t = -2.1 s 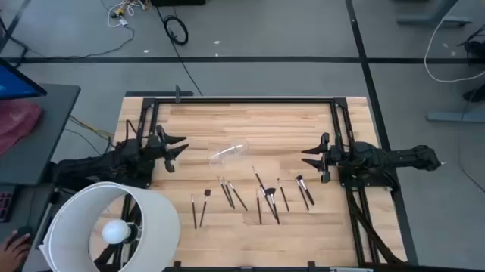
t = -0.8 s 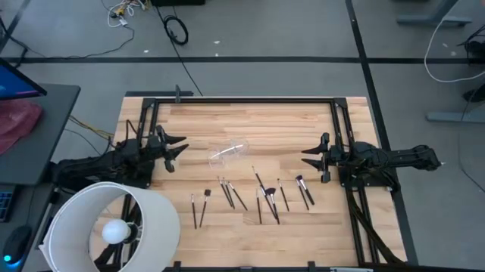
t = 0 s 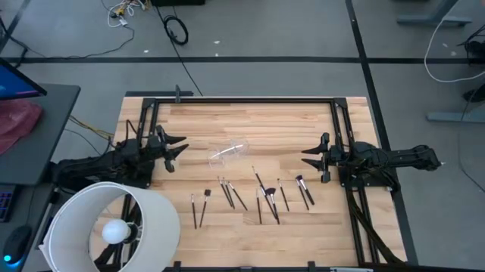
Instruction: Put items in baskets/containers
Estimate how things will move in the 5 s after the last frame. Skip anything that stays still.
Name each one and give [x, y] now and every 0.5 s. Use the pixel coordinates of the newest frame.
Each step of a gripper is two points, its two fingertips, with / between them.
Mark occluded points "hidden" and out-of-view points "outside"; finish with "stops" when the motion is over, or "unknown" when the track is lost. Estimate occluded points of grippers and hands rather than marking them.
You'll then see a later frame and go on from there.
robot's left gripper: [186, 138]/[188, 145] [186, 138]/[188, 145] [186, 138]/[188, 145] [186, 138]/[188, 145] [186, 138]/[188, 145] [186, 138]/[188, 145] [186, 138]/[188, 145] [186, 138]/[188, 145] [185, 136]/[186, 142] [178, 126]/[180, 131] [178, 125]/[181, 130]

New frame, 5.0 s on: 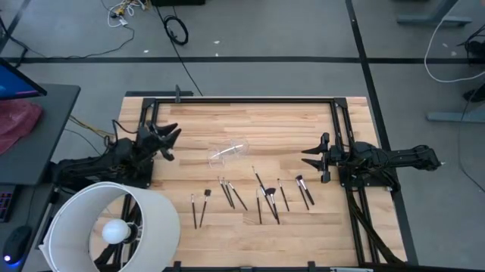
robot's left gripper: [178, 125]/[181, 130] [179, 127]/[183, 132] [180, 127]/[183, 132] [183, 133]/[185, 138] [187, 142]/[187, 148] [198, 146]/[199, 152] [214, 167]/[214, 174] [220, 162]/[220, 169] stops
robot's right gripper: [301, 159]/[301, 152] [301, 159]/[301, 152] [301, 159]/[301, 152] [301, 159]/[301, 152] [301, 159]/[301, 152] [302, 157]/[303, 150] [303, 155]/[303, 148] [295, 153]/[296, 147] [307, 180]/[309, 175] [304, 180]/[306, 175] [301, 184]/[304, 179]

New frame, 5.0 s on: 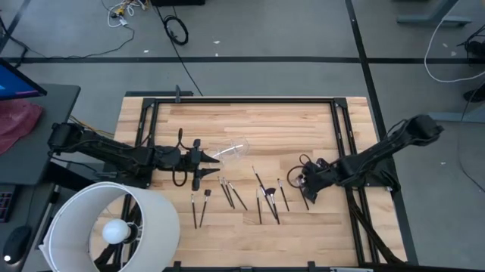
thick black makeup brush: [305, 190] [303, 186] [290, 165] [261, 142] [232, 136] [231, 137] [234, 140] stops
robot's left gripper: [220, 162]/[220, 169] [220, 162]/[220, 169] [220, 162]/[220, 169] [220, 161]/[220, 169] [220, 161]/[220, 169] [220, 162]/[220, 169] [220, 162]/[220, 169] [218, 164]/[219, 171] [205, 179]/[205, 184] [197, 196]/[193, 202] [196, 202]/[192, 206]
robot's right gripper: [302, 184]/[304, 179] [298, 177]/[299, 175] [282, 161]/[282, 160] [257, 139]/[257, 138] [226, 134]/[226, 133] [226, 135]/[227, 134] [226, 138]/[227, 134] [224, 140]/[225, 132] [232, 143]/[231, 134] [234, 146]/[233, 138] [234, 146]/[233, 138]

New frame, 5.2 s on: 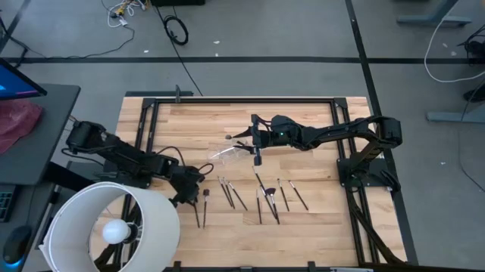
thin black makeup brush: [196, 211] [203, 205] [214, 194] [221, 187] [222, 186] [223, 184] [225, 182] [226, 182] [228, 178] [246, 156] [254, 139]
flat-headed makeup brush: [205, 208] [212, 202] [220, 193] [227, 184] [227, 183] [228, 182] [229, 180] stops
thin black makeup brush: [225, 192] [225, 192] [230, 187] [241, 178] [248, 175] [249, 175] stops
thin black makeup brush: [229, 193] [229, 193] [235, 188] [247, 180] [253, 179] stops
thin black makeup brush: [237, 196] [237, 196] [243, 191] [252, 183] [255, 182] stops
robot's left gripper: [196, 202]/[193, 206] [196, 200]/[196, 200] [209, 184]/[209, 185] [215, 185]/[214, 186] [219, 184]/[219, 185] [219, 183]/[219, 183] [221, 182]/[221, 183] [222, 182]/[222, 183] [226, 174]/[226, 175] [223, 163]/[223, 163] [223, 159]/[223, 159]
robot's right gripper: [234, 146]/[233, 138] [233, 148]/[233, 140] [234, 148]/[233, 140] [240, 168]/[239, 160] [227, 187]/[226, 180] [223, 190]/[222, 183] [225, 186]/[225, 181] [225, 184]/[225, 183] [226, 180]/[226, 180] [245, 151]/[245, 151] [250, 138]/[250, 138]

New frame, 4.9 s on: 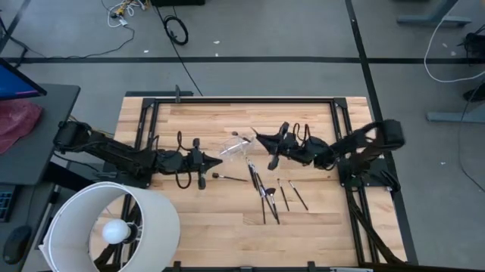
thin black makeup brush: [261, 138] [239, 145] [236, 152] [235, 152] [233, 151] [230, 150] [228, 150] [227, 150] [225, 148] [222, 147] [218, 146]
robot's left gripper: [222, 161]/[222, 161] [222, 154]/[222, 155] [222, 147]/[224, 152] [223, 142]/[225, 150] [223, 143]/[225, 152] [223, 144]/[225, 149] [224, 146]/[224, 147] [224, 148]/[224, 149] [223, 149]/[223, 149] [221, 144]/[221, 145] [219, 144]/[219, 146]
robot's right gripper: [256, 137]/[256, 137] [232, 148]/[232, 147] [230, 151]/[230, 151] [230, 153]/[230, 152] [225, 151]/[225, 151] [224, 149]/[224, 149] [224, 150]/[224, 149] [224, 154]/[224, 146] [225, 154]/[226, 142] [225, 157]/[226, 146] [227, 151]/[228, 140]

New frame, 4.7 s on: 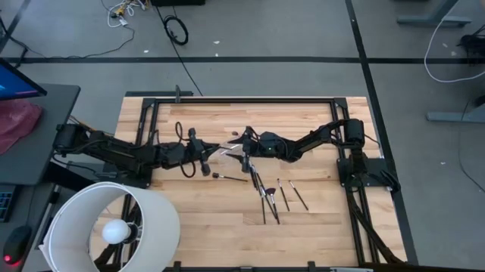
robot's left gripper: [220, 145]/[220, 147] [216, 144]/[216, 145] [211, 148]/[212, 149] [212, 147]/[214, 151] [214, 146]/[216, 153] [216, 163]/[217, 170] [216, 170]/[217, 176] [215, 169]/[216, 176] [214, 175]/[215, 183] [216, 175]/[217, 181] [217, 177]/[217, 179]
robot's right gripper: [226, 154]/[228, 143] [226, 151]/[228, 140] [227, 152]/[229, 141] [229, 178]/[227, 167] [231, 181]/[230, 173] [227, 180]/[228, 172] [226, 179]/[226, 174] [226, 178]/[226, 177] [224, 180]/[224, 180] stops

